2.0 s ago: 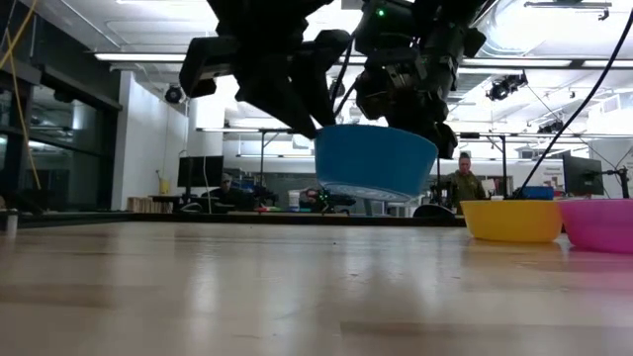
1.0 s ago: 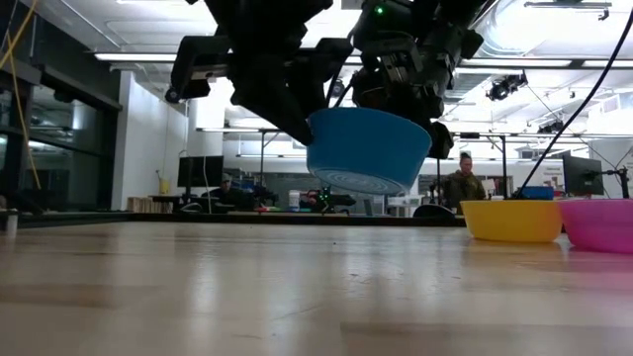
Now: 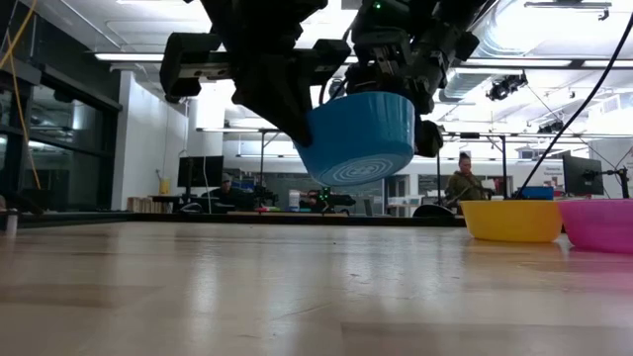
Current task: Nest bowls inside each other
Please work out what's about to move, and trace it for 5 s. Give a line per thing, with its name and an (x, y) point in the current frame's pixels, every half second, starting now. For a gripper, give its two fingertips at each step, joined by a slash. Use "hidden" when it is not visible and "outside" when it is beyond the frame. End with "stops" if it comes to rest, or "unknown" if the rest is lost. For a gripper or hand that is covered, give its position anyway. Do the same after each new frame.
blue bowl: (356, 139) (352, 136) (352, 133) (333, 143) (294, 154) (216, 136) (86, 68) (0, 16) hidden hidden hidden
robot's left gripper: (316, 140)/(316, 140) (312, 141)/(312, 141) (310, 138)/(310, 138) (292, 146)/(292, 146) (272, 154)/(272, 154) (159, 121)/(159, 121) outside outside outside stops
robot's right gripper: (369, 157)/(372, 162) (363, 146)/(368, 156) (367, 130)/(371, 145) (367, 120)/(372, 140) (369, 107)/(373, 130) (358, 141)/(363, 155) (356, 157)/(363, 166) (354, 155)/(362, 165) stops

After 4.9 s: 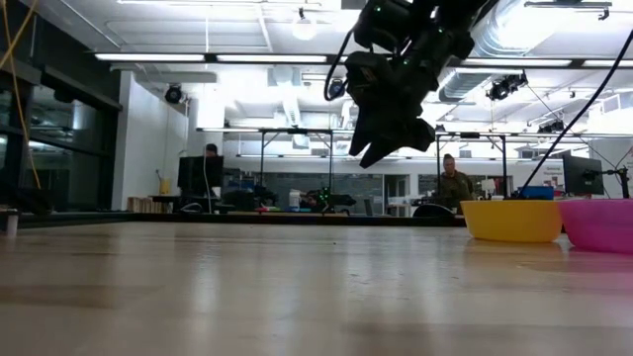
translucent pink bowl: (613, 225) (613, 225) (613, 225) (613, 225) (613, 225) (613, 225) (613, 225) (613, 225) (613, 225) (613, 225) (627, 225)
robot's left gripper: outside outside outside (165, 115)/(156, 116) (255, 156)/(250, 156) (269, 156)/(264, 157) stops
robot's right gripper: (352, 154)/(361, 164) (351, 152)/(360, 162) (370, 167)/(379, 174) (423, 185)/(430, 187) (468, 155)/(475, 156) (511, 171)/(518, 170) (536, 183)/(542, 181) (541, 181)/(550, 181) (548, 199)/(556, 200) (541, 207)/(549, 208) (542, 208)/(543, 208)

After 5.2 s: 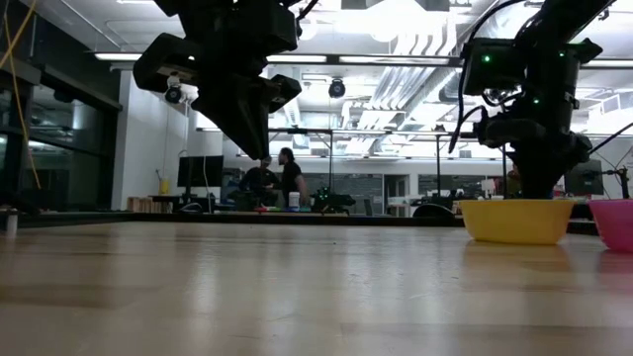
yellow bowl: (516, 222) (468, 206) (441, 198) (389, 174) (376, 152) (375, 139) (378, 136) (373, 133) (356, 161) (342, 141) (338, 131)
robot's left gripper: (266, 154)/(261, 155) (269, 153)/(265, 153) (294, 115)/(288, 117) (289, 117)/(283, 118) (284, 117)/(278, 118) (299, 79)/(293, 80) (295, 78)/(288, 78) (303, 77)/(282, 78) (291, 80)/(264, 79) (281, 98)/(253, 98) (289, 108)/(262, 109)
robot's right gripper: (530, 206)/(530, 206) (488, 192)/(488, 192) (460, 187)/(460, 187) (393, 156)/(393, 156) (394, 149)/(394, 149) (396, 146)/(396, 146) (399, 144)/(399, 144) (394, 142)/(394, 142) (382, 169)/(382, 169) (366, 154)/(366, 154) (362, 147)/(362, 148)

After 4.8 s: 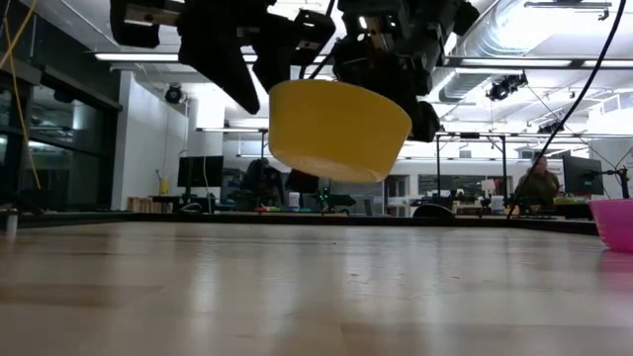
yellow bowl: (338, 131) (337, 133) (335, 122) (326, 123) (316, 125) (262, 141) (144, 98) hidden hidden hidden hidden
robot's left gripper: (287, 109)/(260, 110) (282, 108)/(270, 109) (279, 107)/(279, 107) (271, 110)/(271, 110) (261, 112)/(261, 112) (216, 124)/(216, 124) (103, 62)/(103, 62) outside outside stops
robot's right gripper: (362, 148)/(362, 148) (363, 147)/(363, 147) (354, 137)/(355, 139) (361, 118)/(365, 132) (363, 111)/(369, 132) (373, 107)/(378, 129) (361, 132)/(365, 149) (344, 136)/(350, 150) (333, 130)/(339, 144) (329, 123)/(336, 139) (332, 120)/(339, 136)

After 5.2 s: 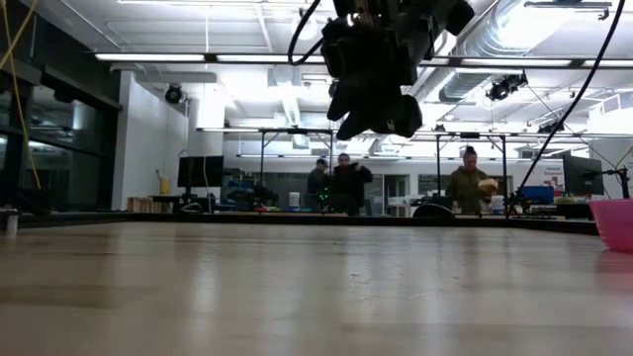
robot's left gripper: outside outside outside (124, 157)/(116, 160) (205, 187)/(201, 189) (224, 190)/(220, 192) (245, 170)/(241, 172) stops
robot's right gripper: (333, 119)/(340, 135) (337, 114)/(345, 132) (405, 167)/(415, 174) (476, 142)/(485, 145) (569, 114)/(583, 117) outside outside (624, 161)/(630, 162) (618, 175)/(614, 177) (618, 184)/(609, 185) (617, 206)/(605, 205)

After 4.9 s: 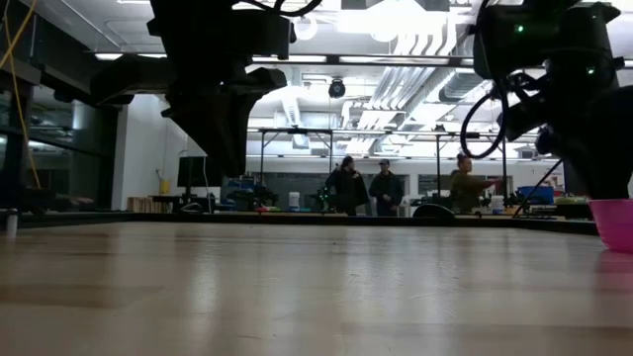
translucent pink bowl: (631, 225) (631, 225) (613, 226) (534, 203) (436, 143) (407, 108) (386, 105) (362, 108) (345, 102) (352, 122) (346, 142)
robot's left gripper: (244, 170)/(239, 172) (244, 170)/(239, 172) (243, 170)/(239, 172) (244, 135)/(239, 135) (194, 85)/(186, 85) (180, 69)/(169, 69) (185, 37)/(173, 37) (215, 24)/(168, 22) (232, 6)/(184, 7) outside (268, 18)/(226, 16)
robot's right gripper: (615, 201)/(604, 201) (611, 219)/(600, 218) (604, 219)/(604, 219) (533, 194)/(533, 194) (433, 157)/(433, 157) (413, 132)/(413, 132) (397, 168)/(397, 168) (378, 158)/(378, 158) (366, 152)/(366, 152) (363, 154)/(363, 154) (364, 178)/(364, 178)

